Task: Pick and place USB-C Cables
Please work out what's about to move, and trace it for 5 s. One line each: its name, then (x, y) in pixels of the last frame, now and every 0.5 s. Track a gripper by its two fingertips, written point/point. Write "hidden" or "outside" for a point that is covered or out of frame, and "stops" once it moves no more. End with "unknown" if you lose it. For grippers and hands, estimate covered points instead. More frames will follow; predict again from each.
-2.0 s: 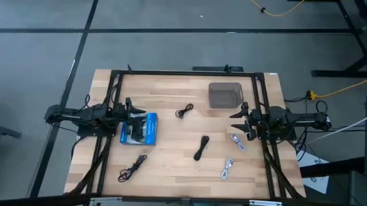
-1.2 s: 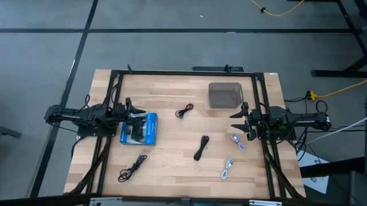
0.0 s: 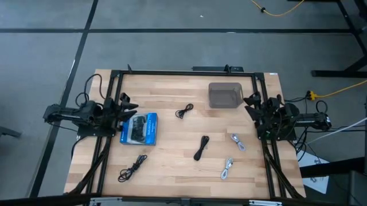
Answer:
robot's left gripper: (139, 106)/(138, 111) (156, 113)/(156, 117) (157, 138)/(156, 142) (163, 137)/(162, 142) (162, 132)/(162, 137) (163, 126)/(163, 131) (164, 125)/(164, 130) (164, 125)/(164, 130) stops
robot's right gripper: (246, 106)/(244, 99) (244, 110)/(241, 103) (237, 113)/(235, 107) (245, 112)/(242, 105) (213, 116)/(214, 110) (231, 130)/(237, 127) (236, 139)/(242, 136) (238, 145)/(243, 139) (241, 148)/(243, 140) (236, 144)/(241, 138) (234, 147)/(238, 142)

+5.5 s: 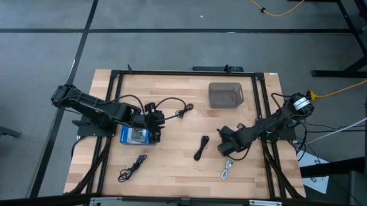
gray translucent container: (226, 95) (226, 95) (226, 95) (224, 98) (220, 105) (218, 109) (218, 109) (218, 102) (218, 99) stops
lavender bundled cable: hidden (229, 95) hidden hidden hidden (211, 108) (211, 108) (214, 100) (214, 98) stops
robot's right gripper: (228, 140)/(229, 139) (227, 98)/(228, 97) (225, 92)/(226, 91) (219, 93)/(223, 88) (212, 117)/(215, 112) (213, 130)/(216, 125) (206, 132)/(209, 128) (211, 113)/(215, 110) (215, 111)/(219, 107) (226, 119)/(230, 116) (229, 112)/(233, 109)

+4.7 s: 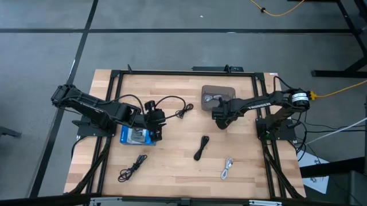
small black looped cable: (184, 111) (184, 111) (184, 111) (184, 111) (184, 111) (184, 111) (184, 111) hidden hidden (218, 82) hidden
robot's left gripper: (165, 118)/(167, 123) (166, 118)/(167, 123) (166, 118)/(167, 123) (160, 110)/(162, 115) (158, 116)/(160, 121) (155, 124)/(156, 129) stops
robot's right gripper: (229, 118)/(233, 115) (229, 113)/(234, 110) (214, 139)/(217, 136) (182, 108)/(185, 103) (183, 90)/(186, 85) (180, 111)/(181, 106) (182, 114)/(182, 109) (182, 116)/(183, 113) (179, 111)/(179, 111) (215, 84)/(215, 84) (214, 91)/(215, 90)

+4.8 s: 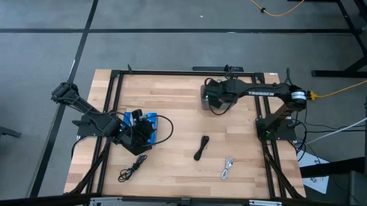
robot's right gripper: (221, 87)/(221, 87) (213, 90)/(215, 88) (210, 112)/(212, 110) (223, 149)/(225, 147) (229, 160)/(231, 159) (225, 172)/(226, 171) (225, 166)/(226, 166) (225, 167)/(226, 166) (229, 171)/(230, 170) (226, 171)/(230, 170) (222, 167)/(226, 166)

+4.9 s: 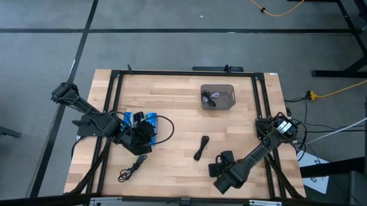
white bundled cable: hidden hidden hidden (206, 107) hidden hidden (215, 100) stops
black tightly bundled cable: (201, 148) (201, 148) (201, 148) (201, 148) (201, 148) (201, 148) (201, 148) (201, 148) (201, 148) (202, 147) (204, 139)
robot's right gripper: (222, 167)/(226, 167) (223, 166)/(225, 166) (226, 147)/(227, 146) (213, 99)/(214, 99) (216, 97)/(217, 96) (213, 99)/(217, 96) (199, 127)/(202, 123) (199, 148)/(198, 143) (202, 151)/(201, 147) (204, 149)/(202, 144) (205, 142)/(206, 139)

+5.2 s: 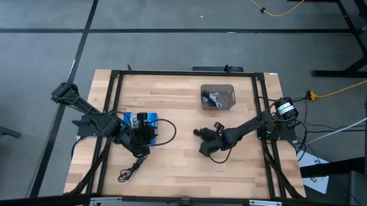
black tightly bundled cable: (205, 135) (217, 107) (226, 85) hidden hidden (220, 96) stops
large black bundled cable: (132, 169) (132, 169) (132, 169) (132, 169) (132, 169) (132, 169) (132, 169) (149, 165) (178, 158) (186, 154) (186, 154)
robot's left gripper: (158, 129)/(158, 134) (158, 128)/(158, 134) (158, 128)/(158, 134) (158, 128)/(158, 134) (158, 128)/(158, 134) (161, 135)/(161, 140) (125, 156)/(127, 161) (136, 170)/(136, 174) (170, 163)/(169, 168) (133, 154)/(132, 159) (140, 133)/(140, 139)
robot's right gripper: (205, 138)/(206, 137) (210, 105)/(212, 104) (231, 87)/(232, 86) (219, 93)/(221, 91) (210, 104)/(216, 99) (212, 138)/(216, 132) (216, 150)/(221, 144) (216, 153)/(221, 147) (218, 157)/(222, 151) (204, 158)/(207, 152) (185, 151)/(187, 143)

